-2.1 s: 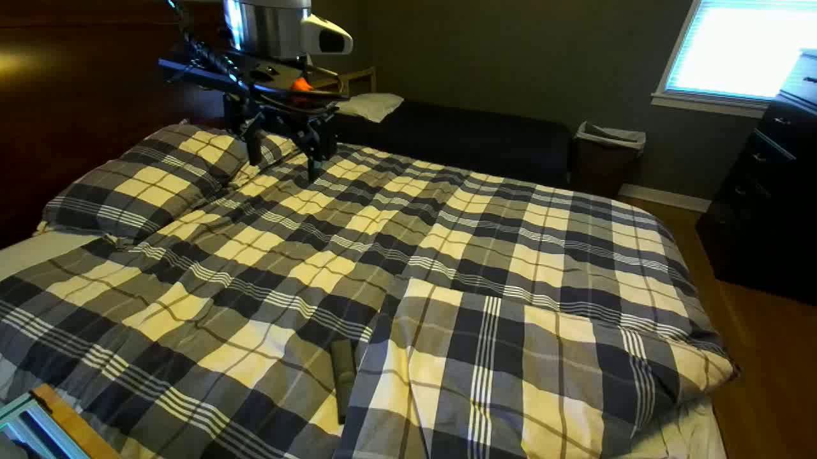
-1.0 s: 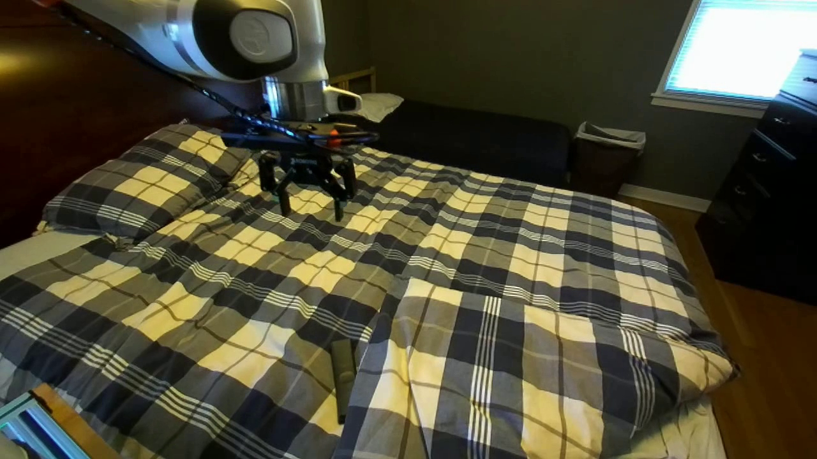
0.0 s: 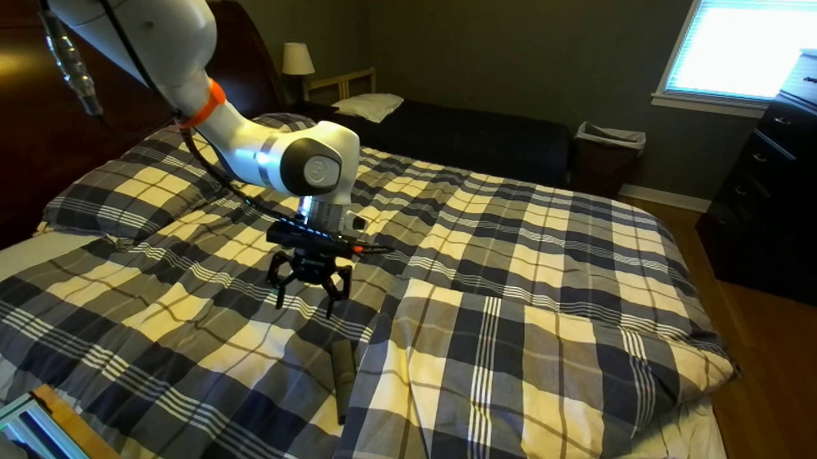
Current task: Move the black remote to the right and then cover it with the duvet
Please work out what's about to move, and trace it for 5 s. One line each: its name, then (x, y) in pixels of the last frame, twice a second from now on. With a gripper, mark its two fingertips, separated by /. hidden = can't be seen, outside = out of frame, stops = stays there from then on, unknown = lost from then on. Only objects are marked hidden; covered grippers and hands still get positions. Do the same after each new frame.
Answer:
gripper: (328, 316)/(283, 308) (328, 319)/(282, 311) (344, 325)/(300, 325) (352, 339)/(310, 341) (358, 352)/(316, 355) (358, 351)/(317, 355) (358, 353)/(319, 357) (357, 357)/(329, 360) (363, 359)/(325, 361) (357, 364)/(335, 365) (363, 358)/(327, 359)

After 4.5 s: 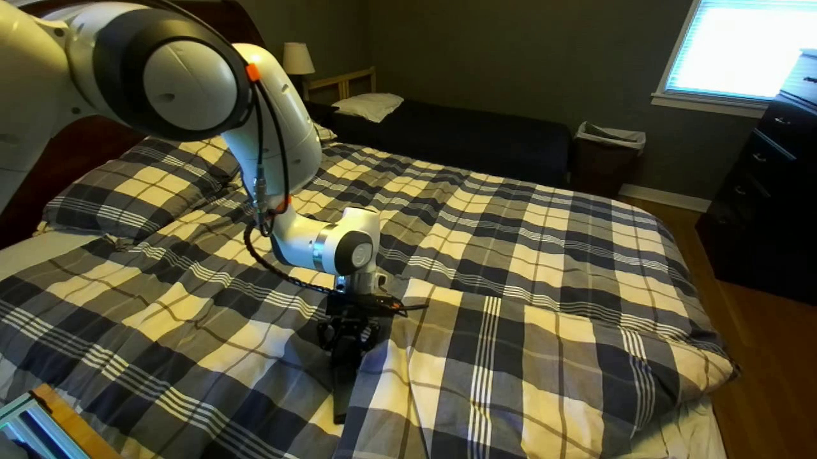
black remote: (345, 381) (342, 381) (339, 380) (337, 379) (336, 367) (336, 356) (345, 367) (357, 384) (381, 431) hidden hidden
gripper: (357, 364)/(335, 365) (363, 359)/(328, 360) (356, 366)/(330, 366) (352, 364)/(330, 361) (350, 348)/(328, 341) (363, 341)/(342, 329) (360, 342)/(340, 331) (384, 368)/(364, 352) (425, 411)/(405, 386) outside/(461, 425) outside/(503, 446)

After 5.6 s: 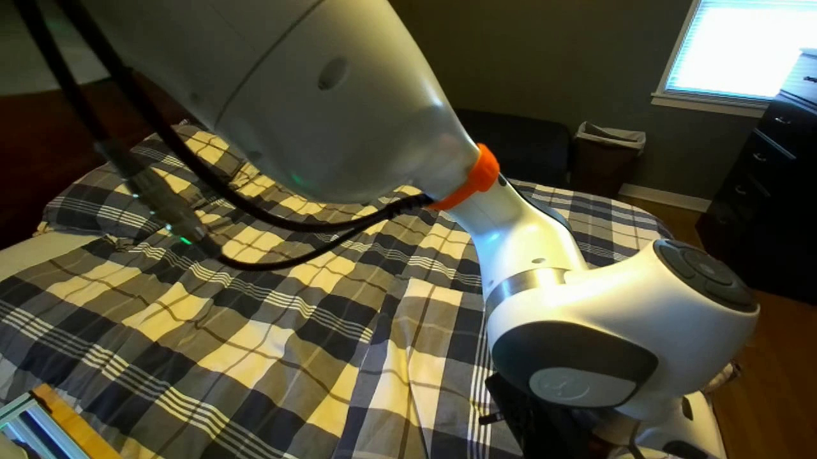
gripper: outside/(535, 450) outside outside outside outside outside/(617, 431) (609, 356)/(555, 331) (532, 286)/(485, 280) (507, 274)/(462, 272) (502, 257)/(458, 260) (456, 217)/(422, 227)

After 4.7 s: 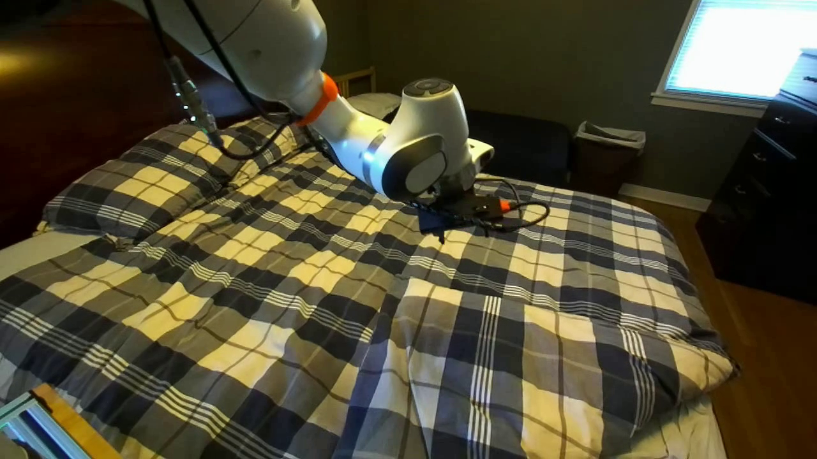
gripper: (486, 236)/(446, 243) (448, 220)/(416, 230) (428, 247)/(401, 257) (417, 268)/(393, 277) (423, 270)/(399, 282) (418, 277)/(394, 289) (415, 285)/(394, 295) (412, 289)/(404, 293) (428, 295)/(427, 295) (463, 291)/(462, 292) (481, 297)/(480, 297)

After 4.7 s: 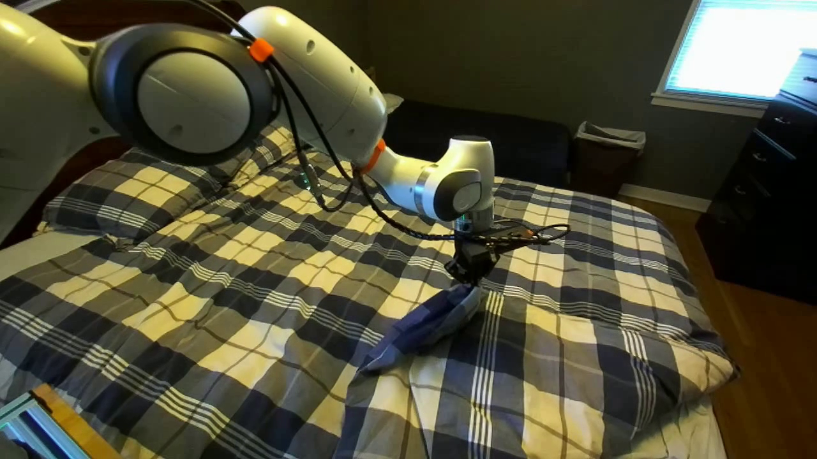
gripper: (475, 294)/(474, 294) (479, 296)/(478, 297) (495, 298)/(494, 299) (551, 346)/(549, 347) (588, 421)/(586, 421) outside outside outside outside outside outside

